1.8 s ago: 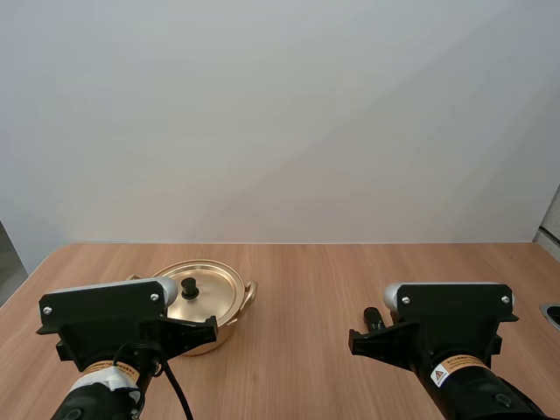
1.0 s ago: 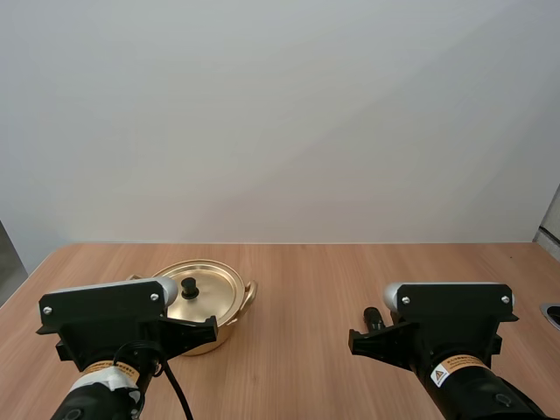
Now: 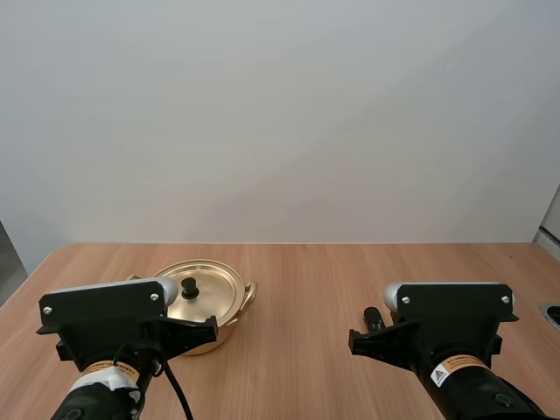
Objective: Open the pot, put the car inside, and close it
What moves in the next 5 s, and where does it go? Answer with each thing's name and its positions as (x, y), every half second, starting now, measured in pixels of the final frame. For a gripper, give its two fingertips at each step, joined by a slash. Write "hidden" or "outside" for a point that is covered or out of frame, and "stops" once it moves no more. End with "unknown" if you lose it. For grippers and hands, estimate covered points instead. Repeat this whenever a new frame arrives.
robot's left gripper: (162, 301)/(162, 301) (160, 289)/(160, 289) (97, 141)/(97, 141) (115, 138)/(115, 138) (147, 134)/(147, 134) (179, 246)/(179, 246) (171, 256)/(209, 268) (166, 274)/(203, 287) (170, 280)/(205, 293) (173, 279)/(207, 292) (179, 281)/(202, 289)
robot's right gripper: (399, 310)/(399, 310) (405, 303)/(405, 303) (421, 191)/(421, 191) (425, 210)/(425, 210) (424, 214)/(424, 214) stops

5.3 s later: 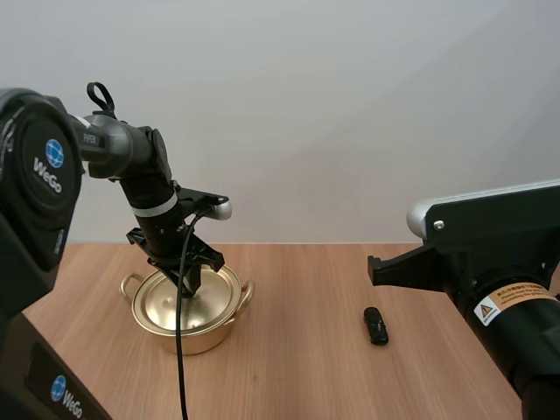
black toy car: (375, 325) (375, 325) (375, 325) (375, 325) (375, 325) (375, 325) (375, 325) (375, 325) (375, 325) (375, 325) (370, 305)
robot's left gripper: (184, 283)/(197, 288) (188, 245)/(201, 250) (172, 24)/(194, 29) outside outside outside outside outside outside outside outside
robot's right gripper: (427, 215)/(427, 215) (427, 215)/(427, 215) (428, 216)/(428, 216) (426, 215)/(426, 215) (415, 199)/(415, 199) (394, 217)/(394, 217) (373, 259)/(390, 254) (352, 282)/(385, 273) (352, 304)/(384, 295) (361, 317)/(392, 307) (363, 325)/(386, 318)

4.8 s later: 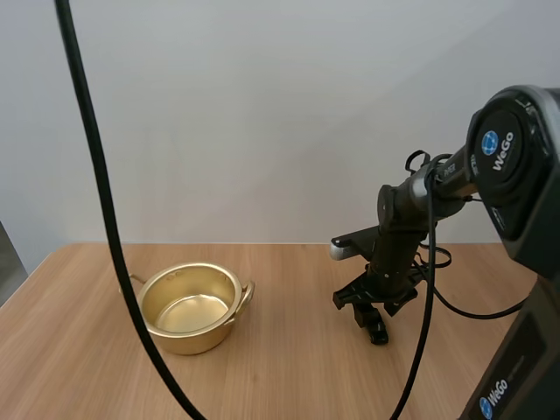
black toy car: (375, 325) (363, 274) (350, 222) (321, 183) (238, 208) (199, 279) (189, 304) (190, 305) (190, 308) (189, 311) (188, 314)
robot's right gripper: (359, 321)/(389, 312) (365, 324)/(382, 318) (355, 275)/(372, 268) (315, 179)/(332, 171) (211, 209)/(226, 198) (192, 291)/(204, 279) (168, 314)/(178, 298) (171, 314)/(180, 298) (177, 322)/(185, 306) (177, 319)/(184, 302) (175, 319)/(185, 299)

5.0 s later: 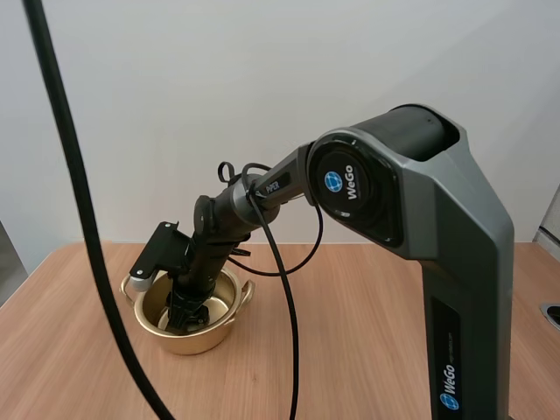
gold pot lid with black knob: hidden hidden hidden hidden (166, 199) (174, 232) (184, 260) (188, 276) (187, 285) (186, 293) (186, 296)
robot's left gripper: outside outside outside outside (147, 148)/(167, 157) (168, 217)/(184, 223) (183, 250)/(198, 256) (183, 263)/(197, 268) (183, 278)/(197, 283) (180, 284)/(194, 289) (172, 279)/(207, 292)
robot's right gripper: (175, 319)/(185, 299) (167, 274)/(179, 255) (257, 153)/(257, 153) (390, 120)/(390, 120) (419, 140)/(419, 140) (416, 144)/(416, 144) (415, 147)/(415, 147) stops

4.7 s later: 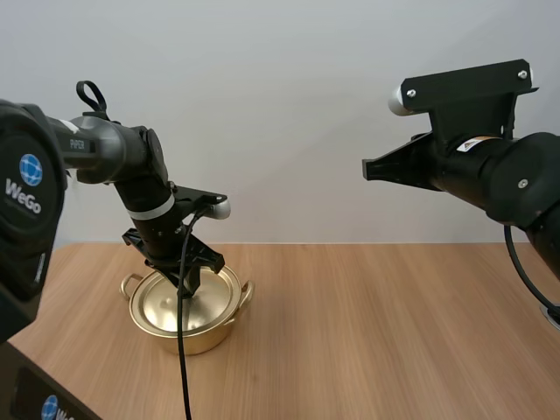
robot's left gripper: (182, 283)/(198, 288) (172, 279)/(208, 292) (167, 210)/(205, 224) (198, 154)/(198, 155) (149, 151)/(149, 151) (132, 174)/(132, 174) (139, 212)/(139, 212) (150, 279)/(150, 279) (149, 277)/(150, 277) (140, 263)/(140, 263) (142, 261)/(142, 261)
robot's right gripper: (413, 149)/(413, 149) (413, 150)/(413, 150) (412, 151)/(412, 151) (414, 156)/(414, 156) (413, 155)/(413, 155) (413, 156)/(413, 156) (412, 156)/(412, 156) (405, 153)/(405, 153) (402, 158)/(402, 158) stops

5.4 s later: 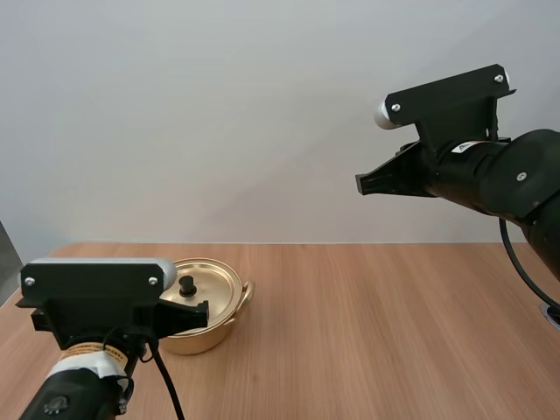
robot's left gripper: (149, 276)/(149, 276) (157, 298)/(157, 298) stops
robot's right gripper: (403, 158)/(403, 158) (402, 159)/(402, 159) (374, 175)/(374, 175) (391, 220)/(391, 220) (377, 245)/(377, 245) (402, 256)/(402, 256) (411, 302)/(411, 302) (414, 309)/(414, 309) stops

